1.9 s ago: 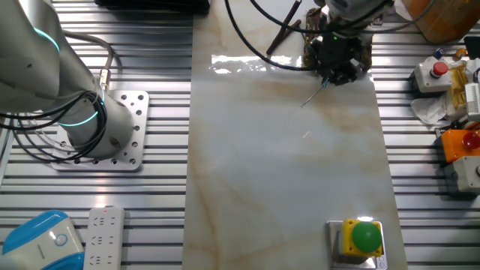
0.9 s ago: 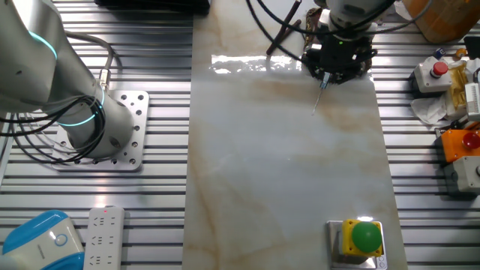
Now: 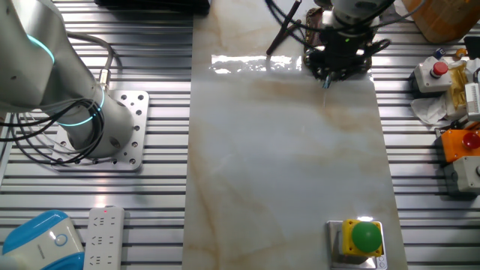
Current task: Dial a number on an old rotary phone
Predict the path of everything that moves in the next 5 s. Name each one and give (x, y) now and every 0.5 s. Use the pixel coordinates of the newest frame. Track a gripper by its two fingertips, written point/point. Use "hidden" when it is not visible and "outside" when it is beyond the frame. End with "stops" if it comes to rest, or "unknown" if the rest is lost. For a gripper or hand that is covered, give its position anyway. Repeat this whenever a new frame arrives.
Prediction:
gripper: (326, 82)/(329, 83) (332, 77)/(335, 78) (336, 72)/(340, 72) stops

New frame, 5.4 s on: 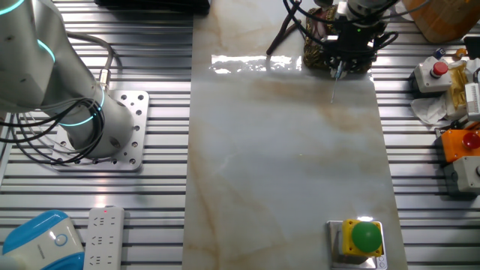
gripper: (336, 74)/(339, 75) (341, 70)/(344, 71) (347, 66)/(350, 66) (351, 62)/(354, 62) (353, 59)/(356, 59) stops

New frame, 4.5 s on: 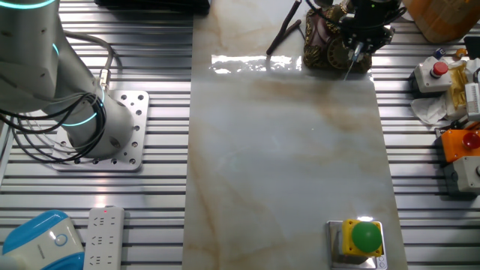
gripper: (354, 58)/(356, 59) (354, 58)/(357, 59) (353, 58)/(356, 59) (354, 56)/(357, 57) (353, 53)/(356, 54) (351, 53)/(354, 54) (345, 54)/(348, 55) (345, 55)/(348, 56) (341, 60)/(343, 61) (337, 66)/(339, 67) (337, 67)/(340, 68)

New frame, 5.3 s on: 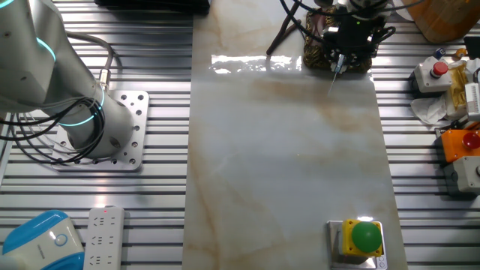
gripper: (336, 69)/(339, 70) (336, 70)/(339, 70) (340, 67)/(343, 67) (344, 66)/(347, 66) (352, 60)/(355, 60) stops

